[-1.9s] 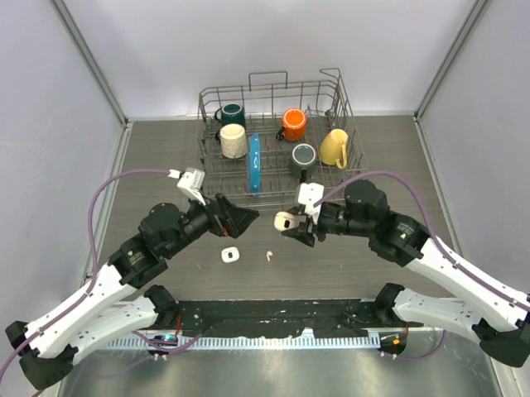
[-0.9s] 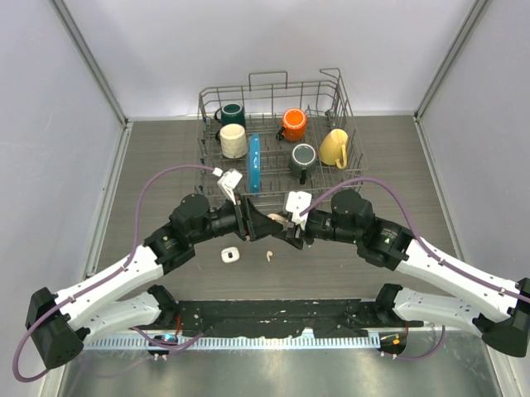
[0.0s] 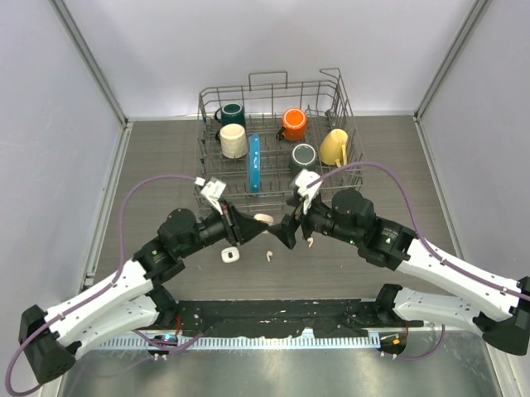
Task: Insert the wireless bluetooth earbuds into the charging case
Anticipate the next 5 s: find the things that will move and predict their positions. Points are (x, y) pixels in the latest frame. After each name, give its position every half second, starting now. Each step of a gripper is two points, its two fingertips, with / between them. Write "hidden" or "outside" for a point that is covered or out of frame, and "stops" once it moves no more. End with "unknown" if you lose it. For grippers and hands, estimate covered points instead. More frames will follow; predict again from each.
beige charging case: (263, 221) (258, 219) (254, 217) (253, 216) (253, 216) (253, 215) (253, 215) (253, 215) (254, 215) (252, 217) (252, 219)
robot's left gripper: (264, 222)/(267, 223) (250, 213)/(254, 217) (256, 213)/(259, 218) (254, 213)/(257, 218) (255, 212)/(258, 217) (255, 211)/(259, 217) (255, 210)/(261, 219) (257, 212)/(261, 218) (257, 212)/(261, 218) (253, 215)/(257, 221) (254, 218)/(258, 224)
robot's right gripper: (269, 226)/(286, 201) (261, 207)/(280, 211) (260, 210)/(269, 227) (255, 205)/(259, 223) (252, 209)/(253, 221) (253, 209)/(254, 221) (253, 209)/(254, 221) (253, 208)/(254, 220) (254, 208)/(257, 223) (258, 210)/(272, 209) (258, 223)/(271, 219)

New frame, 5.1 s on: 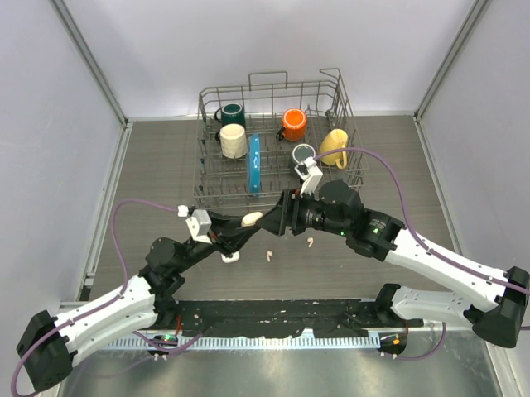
robot's right gripper: (257, 222)/(271, 218) (256, 217)/(269, 214) (256, 220)/(269, 216) (256, 219)/(269, 215) (257, 211)/(272, 208) (262, 203)/(274, 204) (256, 211)/(266, 214) (250, 215)/(259, 219) stops

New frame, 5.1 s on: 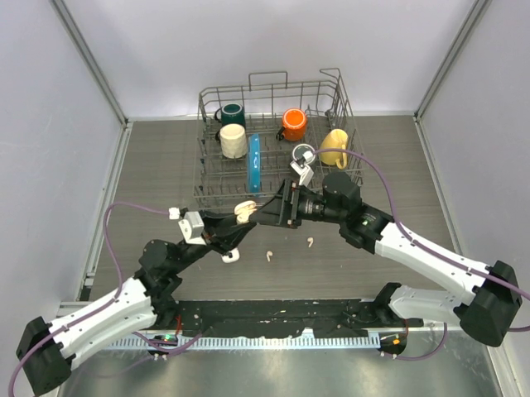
beige charging case: (246, 212) (230, 217) (226, 222) (229, 223) (229, 224) (229, 224) (229, 224) (229, 224) (229, 224) (231, 224) (236, 221)
robot's left gripper: (251, 214)/(255, 221) (236, 219)/(241, 225) (232, 223)/(236, 229) (234, 225)/(239, 232) (235, 226)/(239, 232) (235, 226)/(239, 232) (235, 226)/(239, 232) (235, 226)/(239, 232) (235, 226)/(239, 232) (235, 226)/(239, 232) (241, 223)/(245, 229)
robot's right gripper: (250, 218)/(260, 220) (276, 209)/(295, 214) (310, 231)/(328, 236) (309, 236)/(321, 239) (308, 238)/(318, 240) (306, 238)/(317, 239) (308, 238)/(316, 239) (308, 238)/(316, 239) (309, 238)/(316, 239) (310, 236)/(315, 237) (292, 217)/(298, 216)

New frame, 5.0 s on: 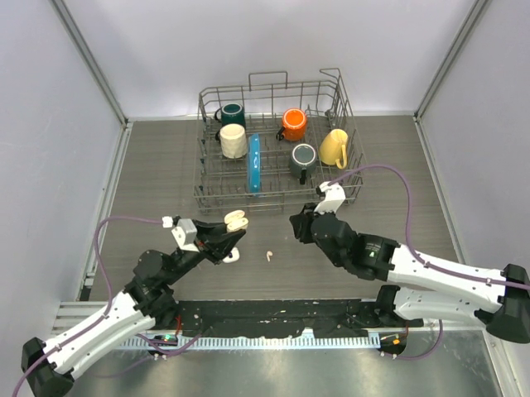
beige earbud: hidden (272, 214) (262, 212) (255, 214) (253, 215) (251, 216) (249, 218) (247, 219) (245, 220) hidden (244, 222)
robot's right gripper: (293, 217)/(298, 217) (271, 214)/(277, 212) (262, 210)/(268, 207) (252, 215)/(259, 212) (252, 215)/(258, 212) (250, 215)/(256, 212) (251, 219)/(256, 215) (249, 219)/(255, 215) (245, 220)/(250, 216) (237, 217)/(253, 207) (244, 212)/(256, 204)

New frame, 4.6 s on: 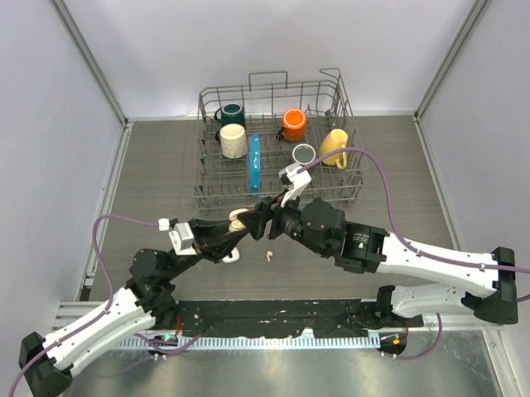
robot's right gripper: (239, 215)/(255, 205) (249, 210)/(254, 207) (247, 217)/(248, 216) (245, 215)/(263, 207) (244, 213)/(260, 211) (233, 222)/(245, 224) (233, 221)/(237, 223) (229, 230)/(235, 232) (229, 226)/(236, 228) (231, 226)/(236, 228) (233, 226)/(239, 226)

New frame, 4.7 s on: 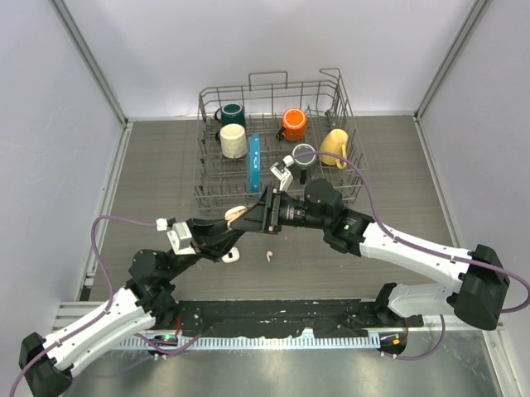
beige charging case: (236, 217) (231, 218) (226, 219) (220, 221) (219, 223) stops
robot's left gripper: (243, 219)/(247, 226) (245, 219)/(249, 226) (240, 219)/(244, 226) (227, 222)/(232, 228) (226, 224)/(231, 230) stops
robot's right gripper: (231, 226)/(237, 227) (233, 226)/(240, 225) (243, 218)/(255, 214) (273, 220)/(283, 222) (273, 246)/(285, 247) (269, 247)/(281, 249) (268, 250)/(277, 251) (266, 251)/(275, 252) (266, 251)/(274, 252) (268, 251)/(273, 252) (268, 246)/(273, 247)

